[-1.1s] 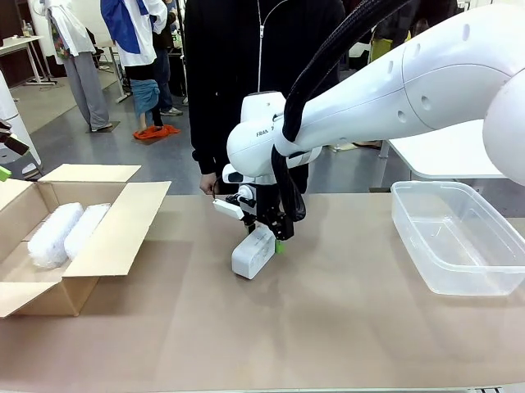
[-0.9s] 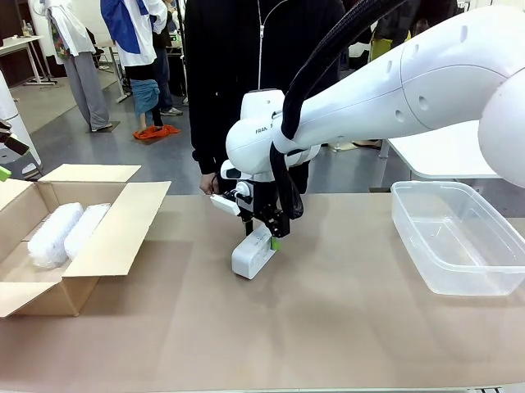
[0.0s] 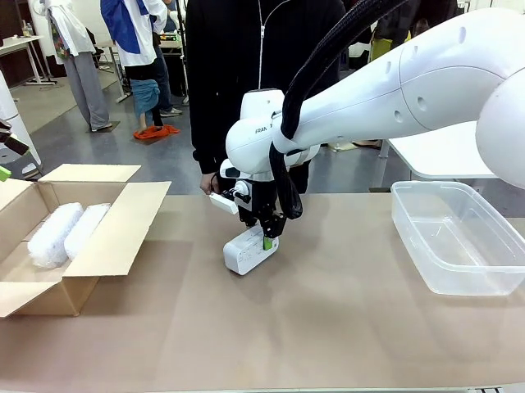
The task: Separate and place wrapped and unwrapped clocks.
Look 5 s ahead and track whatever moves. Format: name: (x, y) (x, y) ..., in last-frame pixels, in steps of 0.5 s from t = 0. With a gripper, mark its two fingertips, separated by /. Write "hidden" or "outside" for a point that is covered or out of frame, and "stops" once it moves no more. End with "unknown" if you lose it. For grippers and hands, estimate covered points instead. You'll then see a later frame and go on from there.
white rectangular clock: (251, 250) (253, 239) (261, 215) (268, 181) (276, 146) (276, 146) (276, 147) (275, 143) (279, 117) (315, 38) (395, 25)
robot's right gripper: (260, 246)/(261, 246) (258, 240)/(267, 246) (271, 213)/(273, 216) (281, 173)/(283, 177) (288, 143)/(289, 154) (288, 144)/(289, 155) (288, 144)/(289, 155) (288, 144)/(289, 155) (285, 117)/(284, 128) (326, 36)/(316, 49) (417, 14)/(400, 26)

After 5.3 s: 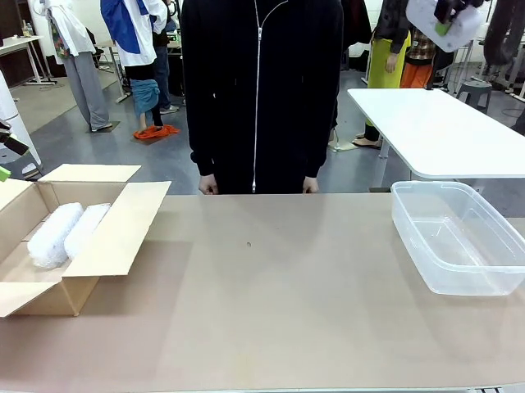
white rectangular clock: (444, 18) (448, 68) (450, 116) (449, 163) (448, 210) (448, 225) (448, 232) (449, 237) stops
robot's right gripper: (459, 23)/(439, 33) (465, 74)/(444, 79) (458, 144)/(438, 146) (453, 189)/(434, 190) (461, 224)/(442, 223) (461, 242)/(442, 241) (470, 227)/(437, 227) (475, 212)/(440, 213) (484, 179)/(448, 184) (482, 167)/(446, 173) (482, 167)/(446, 173)

